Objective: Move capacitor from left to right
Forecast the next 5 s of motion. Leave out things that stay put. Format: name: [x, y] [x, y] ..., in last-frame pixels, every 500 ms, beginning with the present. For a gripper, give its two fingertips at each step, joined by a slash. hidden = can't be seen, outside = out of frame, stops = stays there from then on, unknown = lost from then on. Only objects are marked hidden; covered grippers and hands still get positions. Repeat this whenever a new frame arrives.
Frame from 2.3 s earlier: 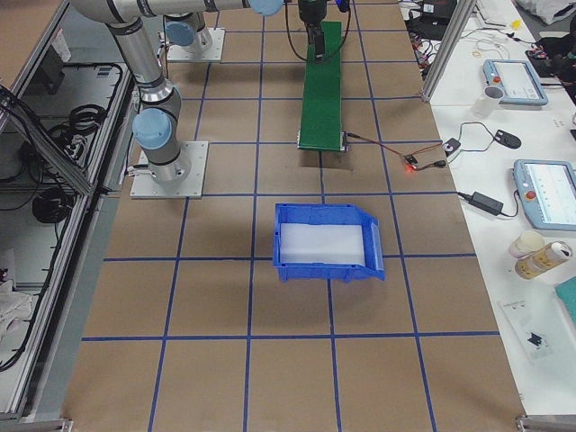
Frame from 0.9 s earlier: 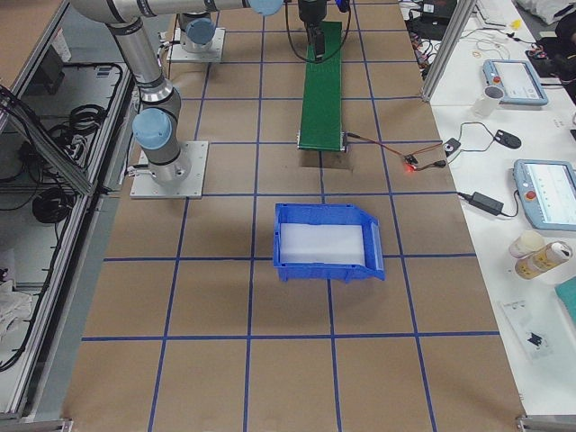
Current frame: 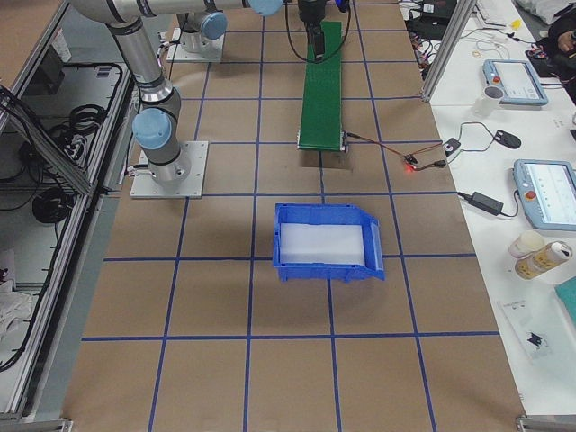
right gripper: outside outside outside outside outside outside outside outside [326, 22]/[326, 18] [327, 26]/[327, 22] [330, 33]/[330, 28]

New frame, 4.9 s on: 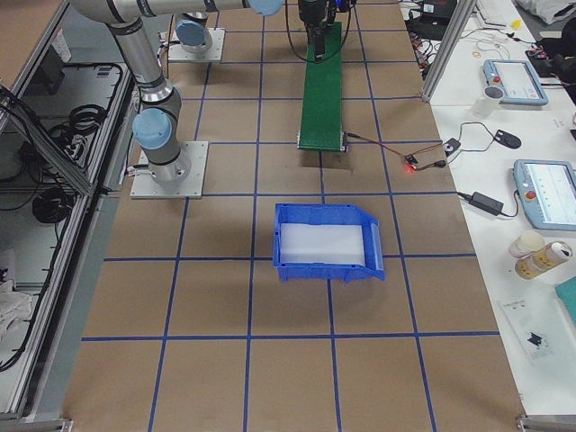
small dark cylindrical capacitor: hidden [334, 35] [333, 41] [332, 46] [332, 51] hidden hidden hidden hidden hidden hidden
left gripper: [320, 60]/[318, 55] [320, 60]/[318, 55] [320, 61]/[318, 55] [320, 62]/[318, 56] [322, 70]/[321, 64] [329, 91]/[328, 85] [333, 110]/[333, 103] [331, 117]/[331, 111] [330, 125]/[330, 119] stops

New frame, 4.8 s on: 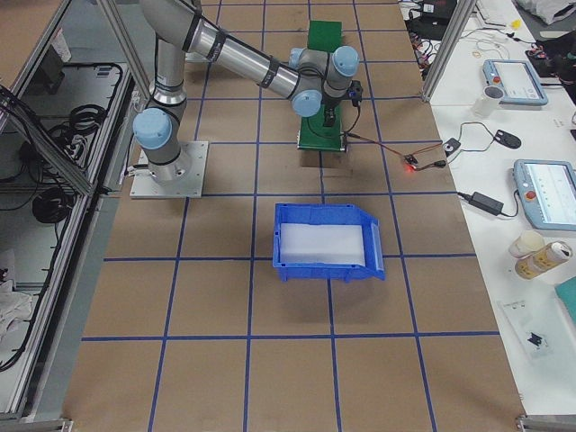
small dark cylindrical capacitor: hidden hidden hidden hidden [329, 121] [332, 124] [337, 134] [338, 200] [326, 239] [307, 257] [303, 257]
left gripper: [328, 127]/[329, 121] [329, 126]/[329, 119] [329, 125]/[329, 119] [329, 125]/[329, 119] [329, 124]/[329, 119] [331, 127]/[332, 122] [336, 138]/[337, 133] [338, 204]/[337, 199] [337, 236]/[328, 224] [333, 234]/[316, 215] [320, 168]/[310, 154]

